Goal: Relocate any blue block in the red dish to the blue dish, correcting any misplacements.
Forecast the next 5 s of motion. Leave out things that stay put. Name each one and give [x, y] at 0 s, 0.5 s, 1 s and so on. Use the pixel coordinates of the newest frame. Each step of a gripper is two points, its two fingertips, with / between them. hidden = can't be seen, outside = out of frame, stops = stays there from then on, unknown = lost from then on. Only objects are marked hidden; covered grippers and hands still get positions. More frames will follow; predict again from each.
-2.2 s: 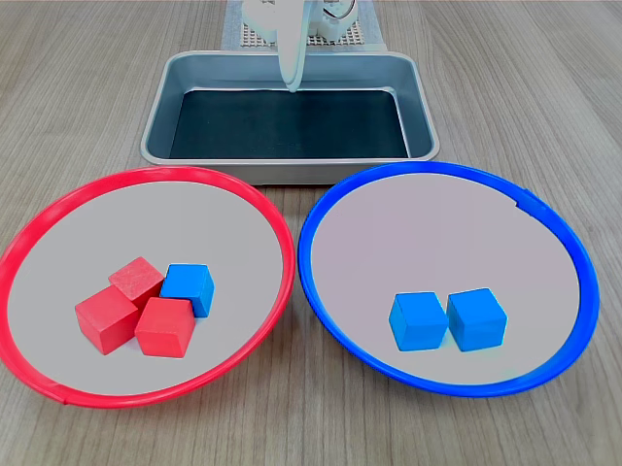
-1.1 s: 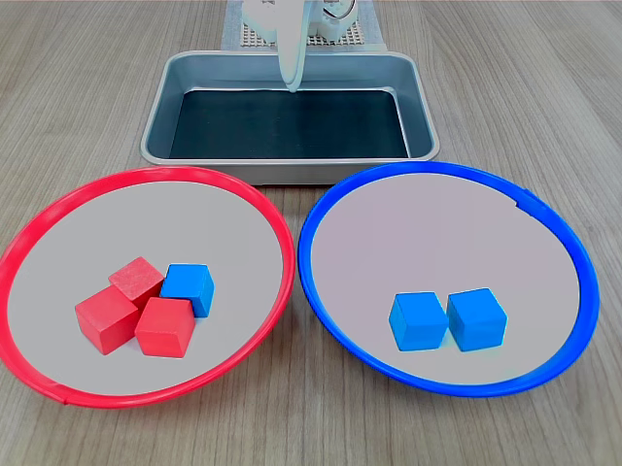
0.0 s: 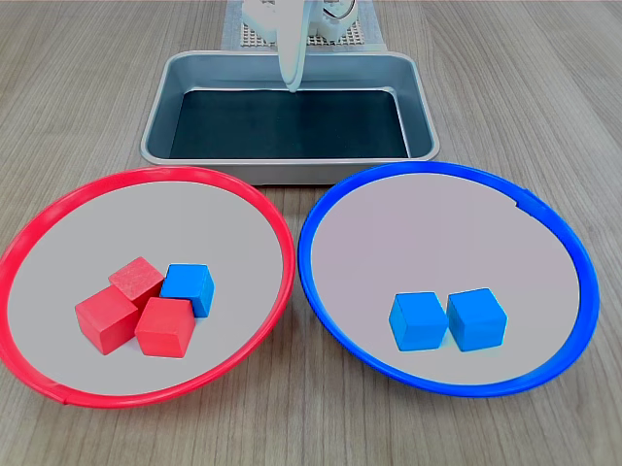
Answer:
white robot gripper: [289, 83]/[293, 90] [289, 83]/[293, 90] [289, 83]/[293, 90] [291, 83]/[294, 90] [293, 83]/[295, 90] [291, 42]/[294, 53] [247, 51]/[254, 58] [176, 113]/[188, 108] [133, 188]/[149, 176] [159, 247]/[173, 230] [201, 271]/[210, 249]

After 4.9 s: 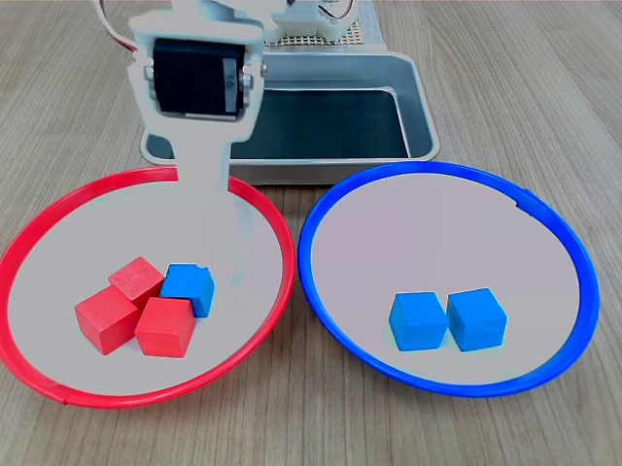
blue cube block: [188, 289] [188, 289] [188, 289] [188, 289] [186, 296] [188, 292] [229, 194] [369, 159] [418, 206] [407, 247] [427, 266]
red cube block: [165, 327] [160, 327] [155, 326] [137, 322] [133, 328] stops
red cube block: [108, 319] [105, 318] [103, 316] [98, 304] stops
red cube block: [138, 285] [138, 285] [137, 285] [143, 274] stops
white robot gripper: [202, 266]/[211, 247] [194, 289]/[204, 259] [186, 312]/[197, 272] [169, 320]/[184, 273] [169, 328]/[184, 284] [168, 324]/[186, 287] [207, 223]/[223, 194] [356, 190]/[358, 162] [412, 236]/[411, 207] [400, 278]/[401, 247] [419, 296]/[418, 264]

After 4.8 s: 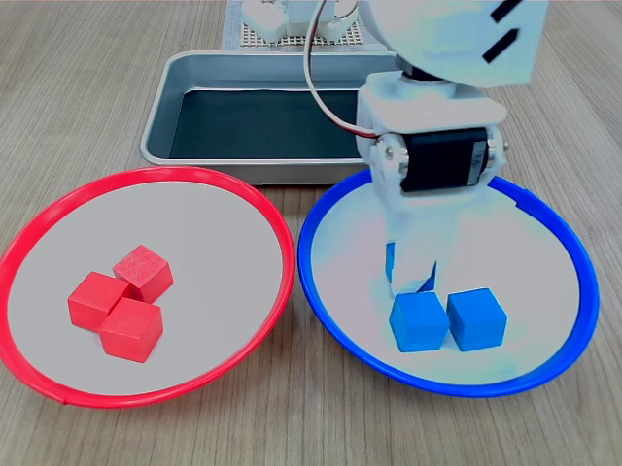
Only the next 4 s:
blue cube block: [411, 266] [439, 267] [429, 277] stops
blue cube block: [419, 321] [424, 325] [429, 332] stops
white robot gripper: [403, 299]/[404, 266] [431, 289]/[427, 256] [413, 245]/[397, 199] [333, 124]/[329, 116] [308, 72]/[309, 82] [308, 80]/[310, 88] stops

